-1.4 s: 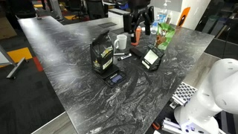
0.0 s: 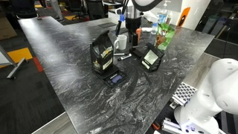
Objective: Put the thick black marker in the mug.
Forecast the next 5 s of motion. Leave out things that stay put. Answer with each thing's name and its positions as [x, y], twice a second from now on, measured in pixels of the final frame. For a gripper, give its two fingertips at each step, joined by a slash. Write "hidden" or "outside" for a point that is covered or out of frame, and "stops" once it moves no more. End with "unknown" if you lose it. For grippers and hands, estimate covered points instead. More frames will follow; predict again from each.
thick black marker: [125, 57] [125, 57] [125, 57] [125, 57] [125, 57] [125, 57] [125, 57] [125, 57] [125, 57] [123, 56] [125, 36]
gripper: [131, 41]/[133, 49] [130, 48]/[138, 55] [131, 47]/[141, 52] [130, 47]/[140, 51] [126, 46]/[135, 51] [122, 52]/[130, 58] [126, 55]/[134, 60] [129, 55]/[133, 58] [131, 56]/[132, 57] [128, 55]/[130, 56] [127, 35]/[128, 37]

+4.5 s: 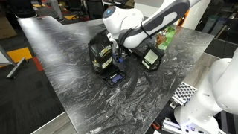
thick black marker: [123, 55] [125, 35] [121, 27] [115, 24] [120, 26] [121, 26] [121, 26] [121, 26] [121, 28] [120, 36] [120, 41]
gripper: [128, 54]/[129, 55] [127, 34]/[129, 36] [123, 28]/[124, 30] [115, 25]/[115, 27] [125, 33]/[124, 35] [124, 35]/[123, 36] [125, 33]/[124, 34] [124, 33]/[123, 34] [125, 34]/[124, 35] [127, 31]/[124, 37] [128, 33]/[128, 41]

